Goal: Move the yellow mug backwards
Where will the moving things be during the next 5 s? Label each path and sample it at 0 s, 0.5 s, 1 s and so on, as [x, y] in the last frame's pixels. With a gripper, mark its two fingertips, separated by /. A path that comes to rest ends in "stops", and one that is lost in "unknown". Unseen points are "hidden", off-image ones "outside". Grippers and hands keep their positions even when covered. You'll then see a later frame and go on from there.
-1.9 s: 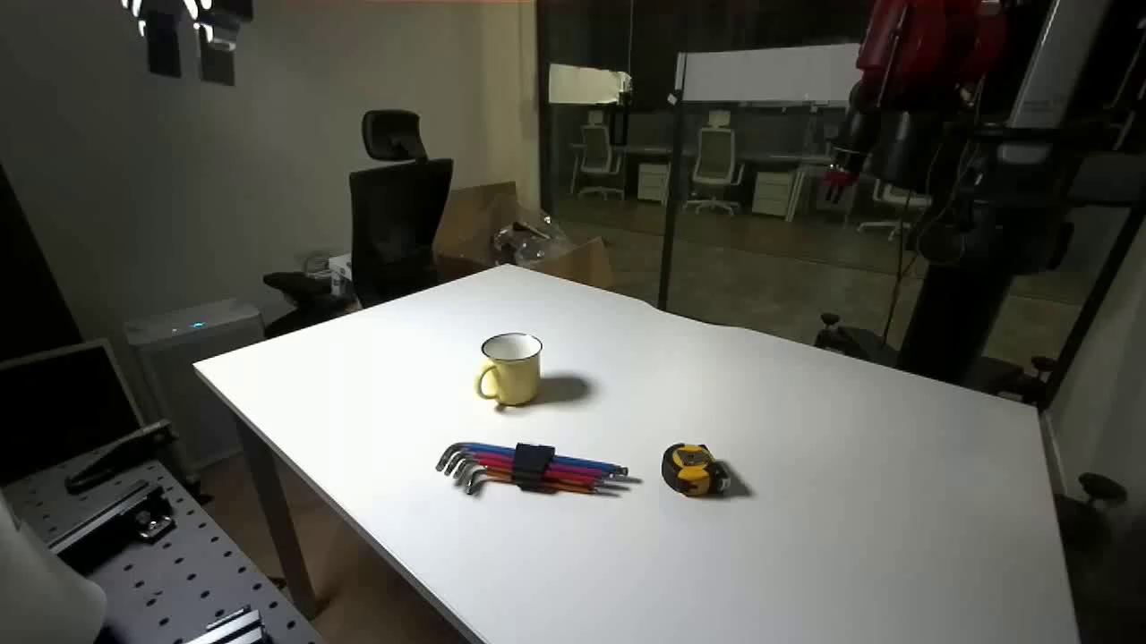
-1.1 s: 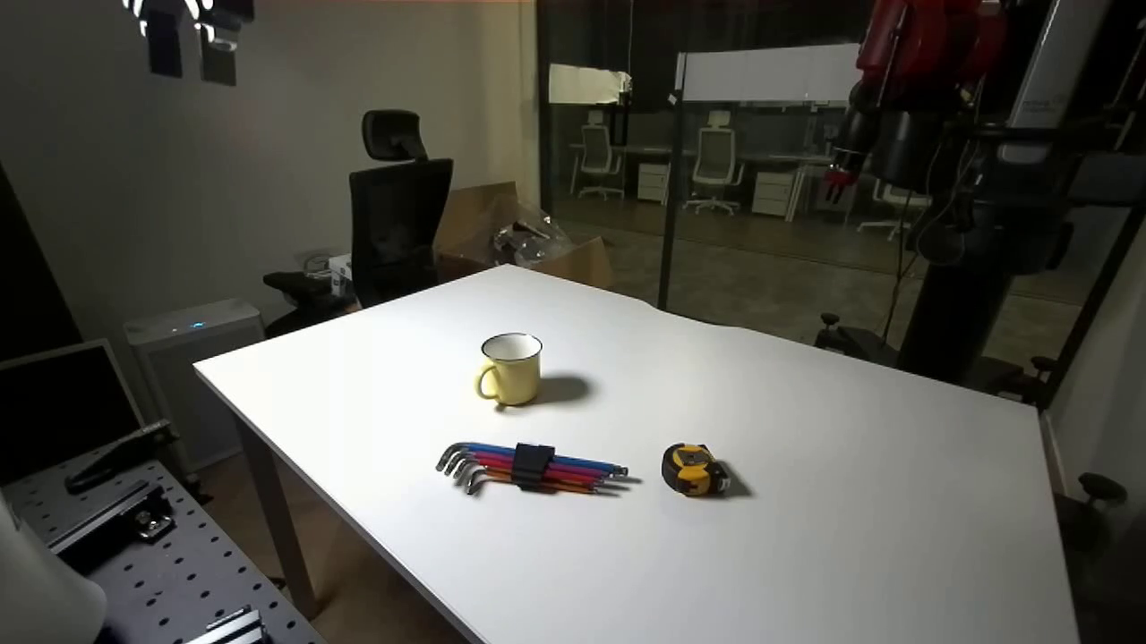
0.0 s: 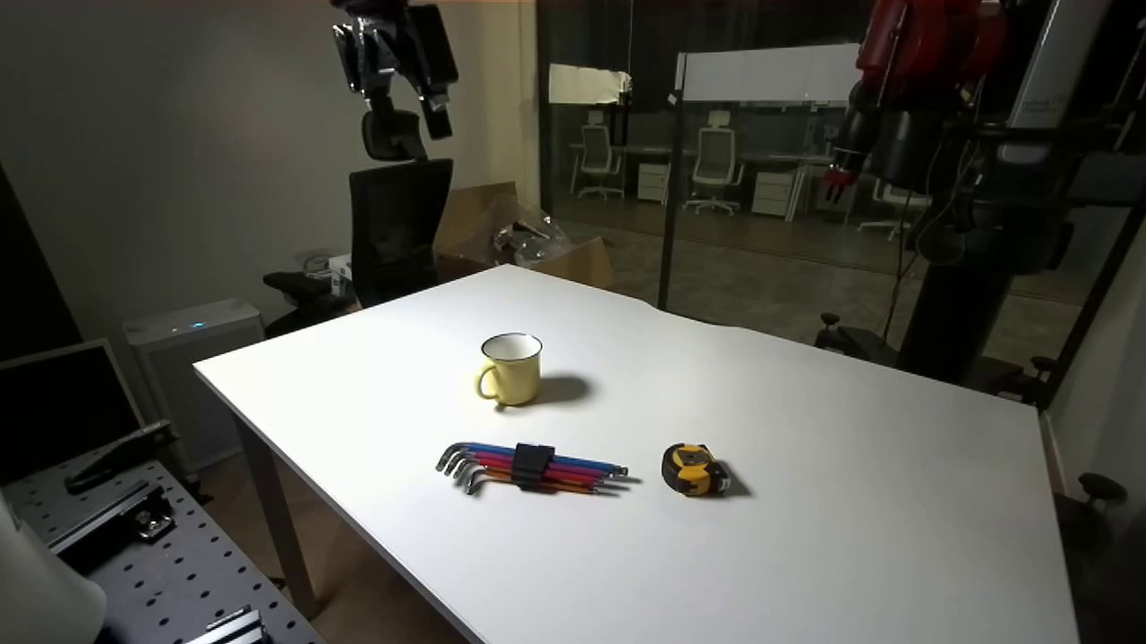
gripper: [442, 136]/[395, 134] [471, 156]/[426, 151] [540, 241]/[498, 228] [558, 259]/[516, 245] [567, 291]/[522, 283] [570, 294]/[524, 287] [552, 315]/[501, 315] [547, 325]/[494, 326] [559, 332]/[506, 333] [565, 342]/[513, 339] [587, 358]/[536, 352]

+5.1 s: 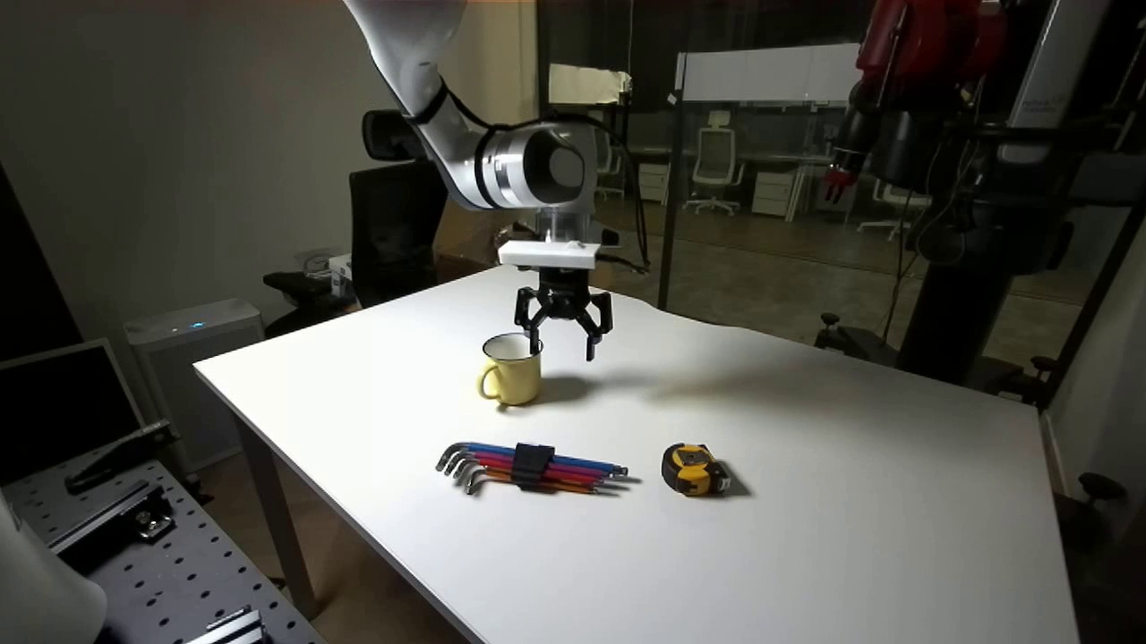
yellow mug: [512, 368] [518, 366] [524, 362] [526, 357] [543, 353] [561, 351] [579, 349] [596, 347] stops
gripper: [588, 358]/[537, 353] [585, 353]/[536, 348] [569, 355]/[542, 352] [557, 355]/[551, 354] [568, 351]/[562, 351] [607, 340]/[601, 339] [625, 342]/[620, 340] [624, 349]/[619, 346] [631, 349]/[615, 342] [643, 344]/[606, 329] [630, 319]/[588, 303]

